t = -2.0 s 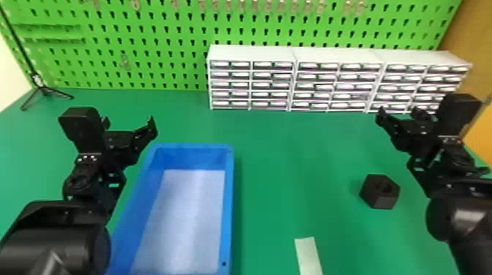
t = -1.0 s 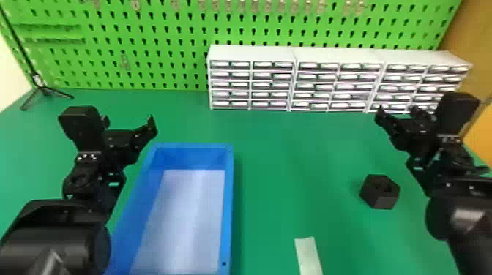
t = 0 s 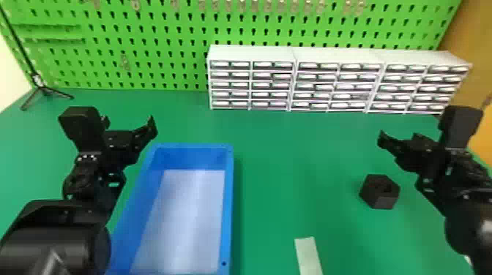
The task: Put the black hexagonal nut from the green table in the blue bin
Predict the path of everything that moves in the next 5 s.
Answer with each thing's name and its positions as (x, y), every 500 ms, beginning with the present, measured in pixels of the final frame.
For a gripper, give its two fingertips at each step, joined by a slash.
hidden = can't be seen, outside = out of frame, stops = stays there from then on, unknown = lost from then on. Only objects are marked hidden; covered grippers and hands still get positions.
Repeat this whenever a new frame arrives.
robot's right gripper: (382, 134)/(412, 136) (398, 156)/(430, 159) (396, 180)/(426, 180) (402, 200)/(430, 196) (404, 211)/(432, 206) (406, 210)/(434, 205) (405, 210)/(434, 204) (405, 209)/(433, 203) (402, 206)/(429, 200) (382, 194)/(407, 186) (366, 193)/(388, 182)

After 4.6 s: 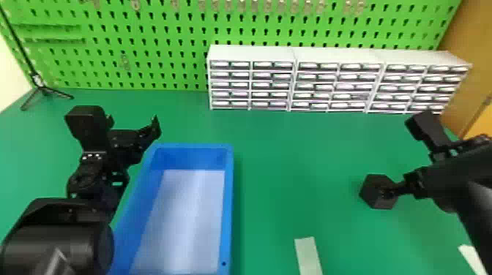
black hexagonal nut: (380, 191) (380, 191) (380, 191) (379, 191) (378, 191) (376, 191) (376, 191) (377, 177) (364, 148) (344, 114) (308, 104)
robot's right gripper: (380, 194)/(404, 185) (365, 193)/(386, 181) (359, 197)/(379, 185) (358, 198)/(378, 187) (355, 202)/(374, 191) (359, 200)/(368, 195) (360, 199)/(366, 196) (363, 187)/(368, 184) (359, 156)/(364, 153) (330, 124)/(334, 121) (294, 113)/(298, 110)

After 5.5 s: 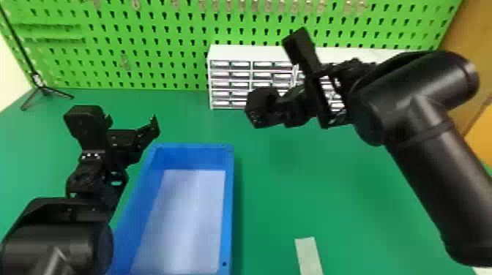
black hexagonal nut: (264, 107) (232, 126) (202, 145) (191, 163) (177, 185) (164, 205) (169, 204) (172, 202) stops
robot's right gripper: (251, 117)/(255, 114) (212, 135)/(216, 131) (189, 157)/(193, 153) (177, 174)/(182, 170) (173, 181)/(189, 166) (176, 182)/(194, 166) (178, 180)/(195, 165) (202, 149)/(220, 139) (246, 114)/(264, 108) (274, 102)/(295, 96) (301, 97)/(324, 94)

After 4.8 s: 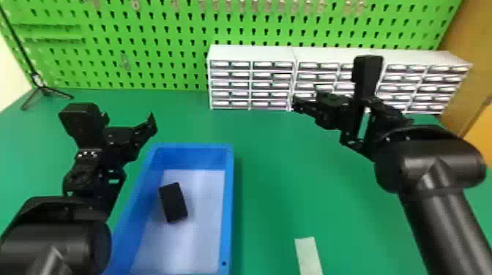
robot's right gripper: (292, 98)/(314, 94) (311, 99)/(336, 97) (325, 106)/(352, 105) (331, 112)/(360, 112) (331, 115)/(360, 115) stops

